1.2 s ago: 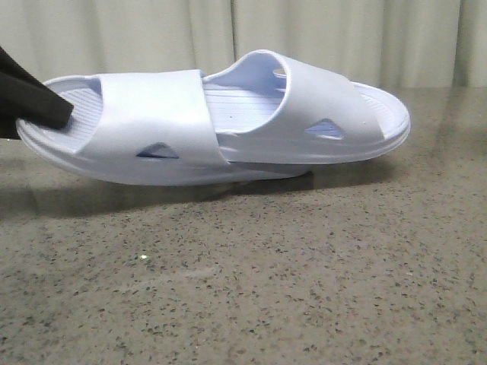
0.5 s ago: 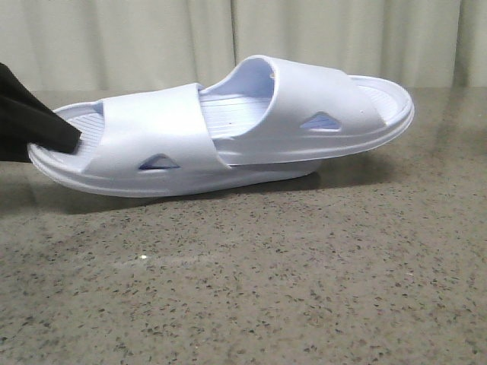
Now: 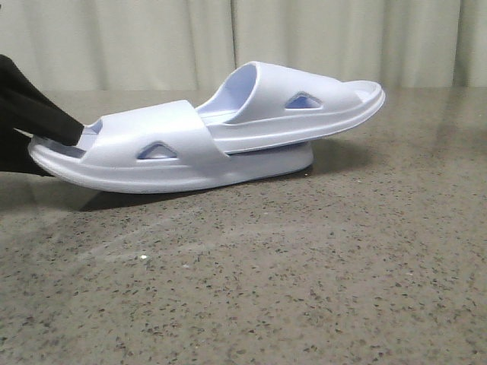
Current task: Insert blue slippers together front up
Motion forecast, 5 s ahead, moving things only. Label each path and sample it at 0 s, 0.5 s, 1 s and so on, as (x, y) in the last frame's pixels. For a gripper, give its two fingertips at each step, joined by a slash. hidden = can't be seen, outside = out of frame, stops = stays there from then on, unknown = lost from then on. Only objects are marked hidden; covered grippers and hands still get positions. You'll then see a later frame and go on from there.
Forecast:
black robot gripper: (78, 135)/(59, 167) (80, 128)/(55, 165) (81, 98)/(56, 132) outside outside outside outside outside outside outside outside

